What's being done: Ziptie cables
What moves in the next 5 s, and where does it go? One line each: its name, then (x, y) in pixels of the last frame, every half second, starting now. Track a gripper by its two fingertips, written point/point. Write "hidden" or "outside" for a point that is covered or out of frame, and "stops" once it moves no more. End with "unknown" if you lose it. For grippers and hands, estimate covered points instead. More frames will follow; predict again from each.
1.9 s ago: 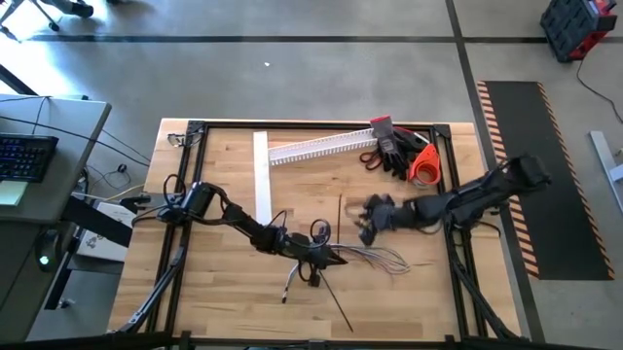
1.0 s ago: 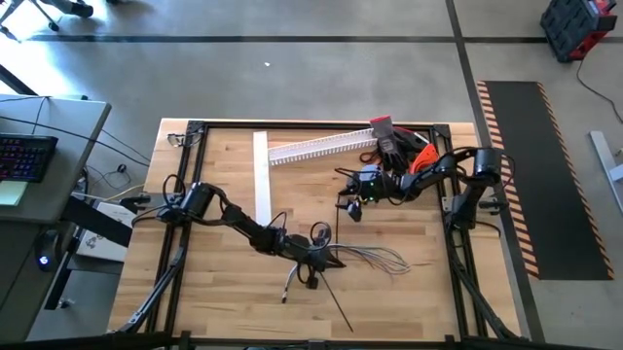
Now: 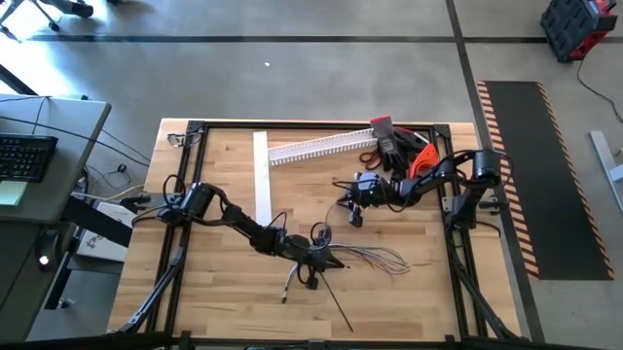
black zip tie: (327, 230) (337, 232) (328, 229) (319, 238) (319, 241) (312, 233) (312, 234) (312, 234) (330, 240) (338, 237) (343, 231)
robot's left gripper: (344, 266)/(344, 266) (345, 268)/(345, 268) (343, 265)/(343, 265) (332, 258)/(332, 258) (332, 259)/(332, 259) (334, 261)/(334, 261) (334, 263)/(334, 263) (334, 263)/(334, 263) (336, 250)/(335, 256) (330, 238)/(330, 244) (338, 251)/(336, 259)
robot's right gripper: (337, 204)/(337, 203) (359, 204)/(359, 204) (346, 214)/(346, 214) (344, 228)/(344, 228) (355, 250)/(355, 250) (357, 250)/(358, 242) (341, 269)/(343, 256) (335, 265)/(336, 260) (342, 272)/(342, 272) (345, 266)/(345, 266) (344, 257)/(344, 257)

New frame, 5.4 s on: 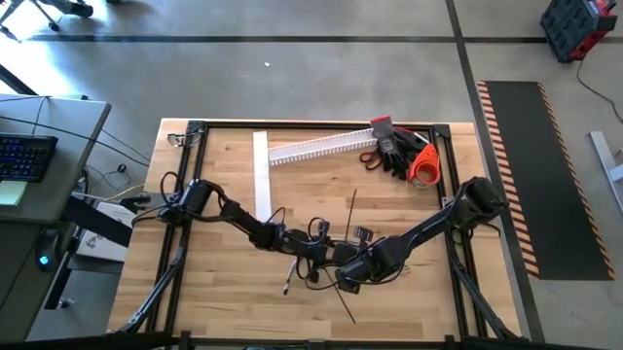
black zip tie: (348, 227) (348, 229) (348, 230) (347, 229) (346, 228) (345, 227) (345, 227) (337, 228) (327, 231) (330, 235) (333, 236)
robot's left gripper: (346, 253)/(344, 260) (346, 256)/(345, 259) (345, 258)/(345, 258) (347, 258)/(347, 258) (347, 259)/(347, 259) (346, 260)/(346, 260) (345, 260)/(345, 260) (345, 261)/(345, 261) (345, 262)/(345, 262) (324, 262)/(324, 262) (326, 269)/(326, 269)
robot's right gripper: (344, 258)/(344, 258) (343, 257)/(343, 257) (346, 265)/(347, 258) (343, 256)/(344, 256) (344, 255)/(344, 255) (360, 230)/(362, 227) (347, 201)/(353, 193) (346, 203)/(350, 196) (345, 202)/(347, 197) (343, 219)/(344, 215) (339, 210)/(343, 204)

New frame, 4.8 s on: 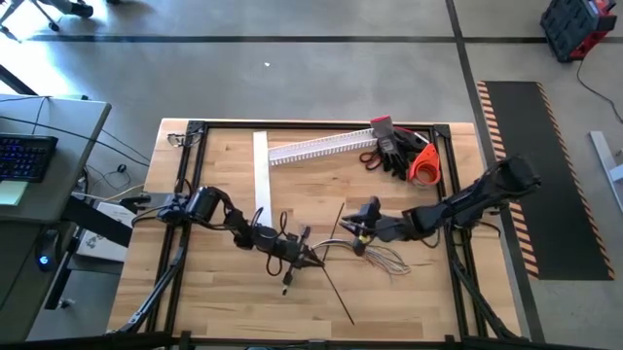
robot's left gripper: (325, 266)/(325, 266) (326, 270)/(326, 270) (326, 269)/(326, 269) (326, 269)/(326, 269) (326, 269)/(326, 269) (326, 269)/(326, 269) (329, 268)/(329, 268) (329, 268)/(329, 268) (332, 259)/(332, 261) (325, 254)/(323, 262) (324, 243)/(324, 251)
robot's right gripper: (339, 223)/(341, 219) (339, 204)/(346, 196) (343, 213)/(350, 205) (341, 222)/(348, 214) (342, 220)/(344, 217) (343, 220)/(344, 219) (337, 269)/(338, 259) (327, 270)/(329, 262) (330, 267)/(330, 266) (324, 263)/(324, 263) (340, 263)/(340, 263)

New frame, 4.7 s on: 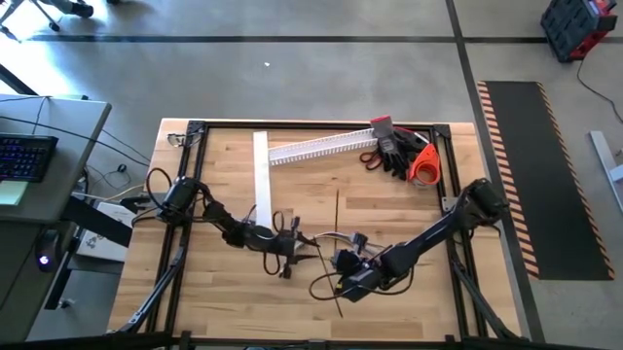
bundle of thin cables: (349, 249) (347, 247) (347, 248) (347, 251) (344, 256) stops
black zip tie: (336, 226) (338, 229) (349, 236) (353, 241) (350, 234) (362, 239) (373, 241) stops
black zip tie: (329, 278) (329, 278) (329, 281) (325, 289) (321, 295) (319, 297) stops
robot's left gripper: (321, 248)/(320, 255) (331, 244)/(330, 252) (334, 234)/(333, 243) (328, 243)/(328, 251) (326, 253)/(326, 255) (326, 253)/(326, 254) (329, 259)/(328, 262) (340, 263)/(338, 271) (361, 273)/(358, 280) (368, 273)/(366, 279) (366, 271)/(365, 278)
robot's right gripper: (331, 259)/(331, 259) (348, 265)/(348, 265) (361, 275)/(361, 275) (354, 270)/(354, 270) (358, 263)/(358, 263) (363, 267)/(363, 267) (357, 269)/(357, 269) (363, 280)/(363, 280) stops

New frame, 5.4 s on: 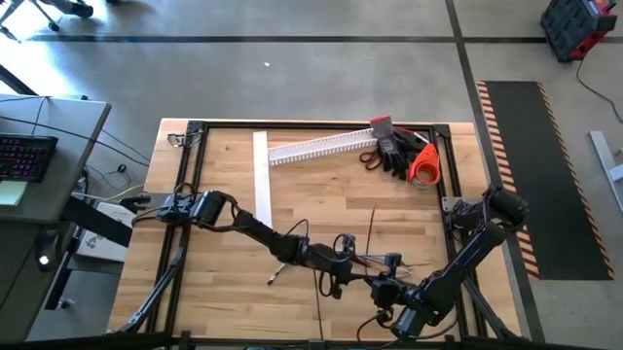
robot's left gripper: (370, 270)/(368, 277) (368, 274)/(368, 274) (366, 260)/(366, 260) stops
robot's right gripper: (364, 278)/(364, 278) (364, 278)/(365, 276) (377, 283)/(381, 270) (372, 259)/(373, 258) (365, 259)/(365, 259) (380, 240)/(380, 240) (385, 225)/(387, 223) (380, 204)/(388, 198) (377, 200)/(385, 193) (376, 201)/(383, 195) (371, 209)/(378, 203)

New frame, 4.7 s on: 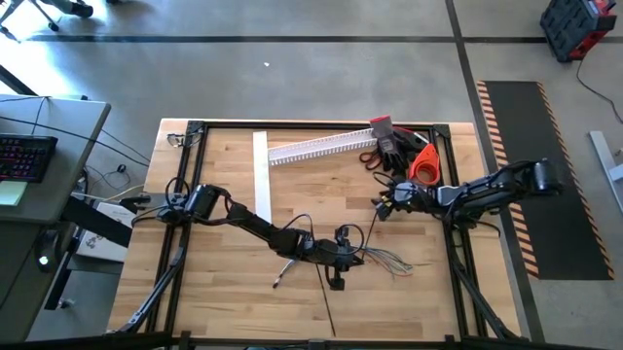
black zip tie: (370, 231) (369, 232) (368, 233) (368, 234) (368, 235) (367, 239) (366, 242) (365, 245) stops
robot's right gripper: (372, 202)/(380, 196) (372, 211)/(378, 204) (372, 211)/(376, 206) (372, 212)/(373, 211) (365, 213)/(365, 213) (363, 233)/(363, 233) (360, 243)/(360, 243) (360, 245)/(360, 245) stops

